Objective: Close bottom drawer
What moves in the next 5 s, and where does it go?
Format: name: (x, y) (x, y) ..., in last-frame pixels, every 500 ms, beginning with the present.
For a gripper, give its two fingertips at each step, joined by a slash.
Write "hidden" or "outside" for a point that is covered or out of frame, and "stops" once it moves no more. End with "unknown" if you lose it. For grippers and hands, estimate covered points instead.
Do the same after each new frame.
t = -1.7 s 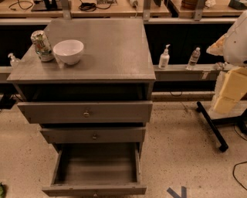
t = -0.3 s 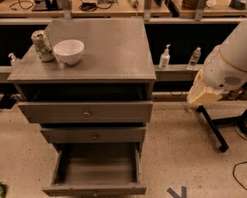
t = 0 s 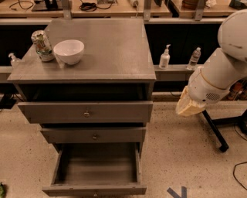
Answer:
robot gripper with yellow fingers: (179, 114)/(177, 110) (171, 120)/(168, 116) (162, 126)/(159, 122) (153, 136)/(151, 132) (144, 145)/(142, 141) (136, 154)/(134, 151) (133, 165)/(130, 162) (130, 174)/(128, 171) (129, 178)/(127, 174) (129, 180)/(127, 177) (129, 183)/(127, 179)

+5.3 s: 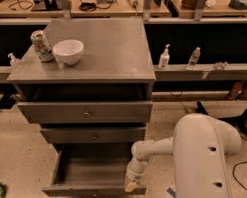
robot gripper with yellow fingers: (127, 191)/(125, 188) (127, 194)/(125, 191) (126, 196)/(124, 195) (127, 196)/(125, 196) (128, 196)/(126, 196) (130, 196)/(128, 196) (130, 196)/(128, 196) (130, 196)/(128, 194) stops

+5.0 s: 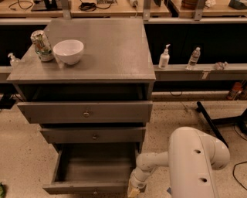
robot gripper with yellow fingers: (130, 196)/(128, 194) (130, 196)/(128, 194) (130, 196)/(128, 194) (130, 196)/(128, 194) (130, 196)/(128, 194) (135, 196)/(128, 189) (137, 196)/(127, 186) (135, 196)/(127, 187) (133, 196)/(127, 188) (129, 195)/(126, 190) (125, 187)/(123, 184)

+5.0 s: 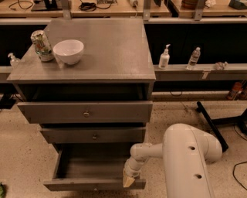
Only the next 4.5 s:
robot gripper with yellow fingers: (125, 187)/(123, 184) (125, 187)/(123, 184) (125, 187)/(123, 184) (125, 187)/(123, 184) (125, 187)/(123, 184) (125, 187)/(123, 184) (127, 188)/(124, 184) (121, 195)/(119, 192) (116, 196)/(113, 196) (112, 196)/(109, 196)

